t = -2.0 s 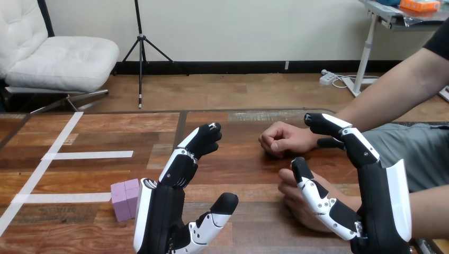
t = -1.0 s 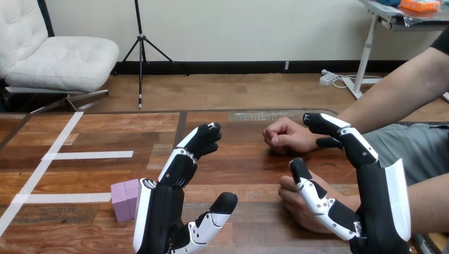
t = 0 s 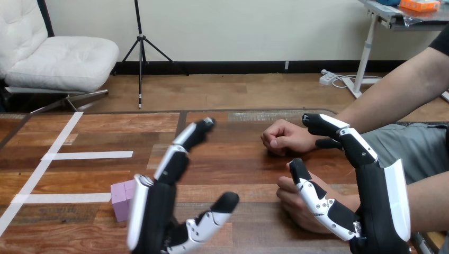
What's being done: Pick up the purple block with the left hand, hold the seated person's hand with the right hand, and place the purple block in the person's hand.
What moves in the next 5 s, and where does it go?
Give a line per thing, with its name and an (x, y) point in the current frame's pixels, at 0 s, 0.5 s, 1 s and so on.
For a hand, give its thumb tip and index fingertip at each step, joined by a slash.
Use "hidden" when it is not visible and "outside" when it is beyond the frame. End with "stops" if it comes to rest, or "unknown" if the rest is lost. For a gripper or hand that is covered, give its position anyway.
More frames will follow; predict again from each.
left robot hand: (235, 195)/(213, 120) (217, 185)/(191, 105) (200, 175)/(169, 90) (191, 170)/(162, 85) (189, 171)/(166, 89) (190, 176)/(171, 99) (191, 180)/(176, 110) (192, 186)/(179, 120) (189, 190)/(175, 128) (187, 192)/(173, 132) (184, 197)/(168, 136)

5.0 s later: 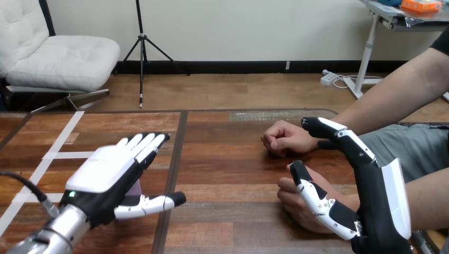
left robot hand: (184, 197)/(168, 136) (181, 205)/(165, 145) (180, 208)/(163, 147) (180, 213)/(163, 151) (178, 218)/(160, 156) (174, 218)/(157, 157) (171, 218)/(154, 158) (167, 217)/(151, 158) (166, 212)/(150, 154) (164, 208)/(148, 152) (160, 209)/(142, 155)

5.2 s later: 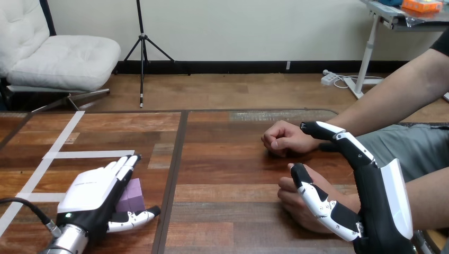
left robot hand: (159, 209)/(140, 156) (157, 207)/(135, 158) (156, 205)/(131, 159) (156, 205)/(133, 161) (156, 205)/(136, 164) (155, 205)/(138, 168) (155, 205)/(139, 172) (154, 204)/(141, 175) (154, 205)/(141, 179) stops
right robot hand: (295, 166)/(301, 126) (295, 166)/(301, 127) (296, 168)/(300, 129) (296, 170)/(301, 132) (296, 170)/(301, 132) (296, 170)/(301, 132) (296, 170)/(300, 133) (295, 170)/(299, 134) (295, 171)/(298, 135) (295, 169)/(298, 133) (295, 167)/(298, 131)

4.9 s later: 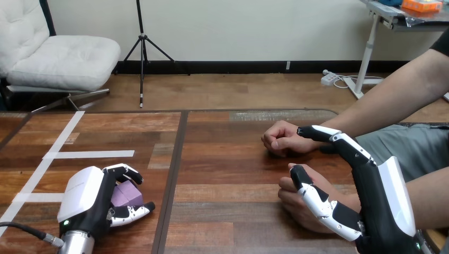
purple block: (126, 198) (127, 198) (130, 198) (136, 200) (142, 202) (150, 202) (158, 202) (165, 201) (167, 201) (169, 201) (173, 202)
left robot hand: (154, 205)/(141, 182) (156, 204)/(143, 181) (160, 202)/(145, 180) (168, 199)/(150, 179) (175, 196)/(155, 178) (182, 194)/(163, 177) (190, 193)/(172, 176) (196, 192)/(178, 175) (199, 191)/(180, 174) (200, 191)/(181, 173) (204, 194)/(185, 173)
right robot hand: (295, 167)/(298, 131) (295, 169)/(298, 132) (295, 170)/(297, 134) (295, 170)/(298, 134) (295, 171)/(298, 135) (295, 171)/(298, 135) (294, 172)/(298, 135) (294, 173)/(299, 135) (295, 173)/(301, 135) (299, 176)/(310, 133) (301, 188)/(314, 133)

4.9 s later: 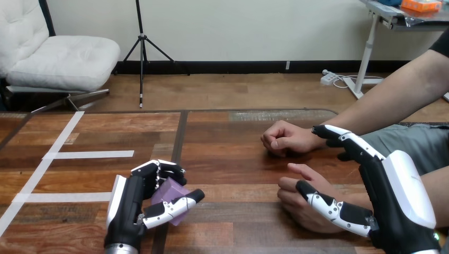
purple block: (172, 201) (176, 203) (180, 205) (182, 206) (185, 207) (190, 208) (192, 216) (193, 225) stops
left robot hand: (203, 193)/(184, 173) (207, 196)/(189, 174) (212, 199)/(194, 175) (213, 200)/(195, 175) (214, 200)/(195, 174) (214, 200)/(195, 173) (214, 199)/(195, 172) (213, 197)/(194, 170) (211, 195)/(192, 168) (210, 192)/(190, 165) (214, 201)/(197, 168)
right robot hand: (299, 183)/(313, 130) (311, 207)/(318, 147) (323, 232)/(323, 164) (336, 234)/(332, 170) (348, 236)/(339, 176) (354, 237)/(343, 181) (354, 238)/(343, 183) (355, 238)/(343, 186) (358, 239)/(343, 188) stops

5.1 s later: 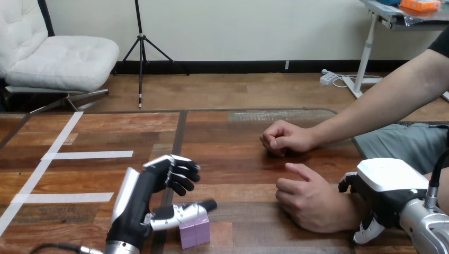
purple block: (193, 225) (193, 225) (193, 225) (193, 225) (193, 225) (193, 229) (194, 234) stops
left robot hand: (215, 203)/(199, 168) (214, 218)/(198, 169) (213, 233)/(198, 169) (212, 244)/(198, 174) (211, 235)/(200, 190) (212, 224)/(200, 199) (211, 218)/(197, 201) (206, 216)/(192, 199) (206, 218)/(192, 200) stops

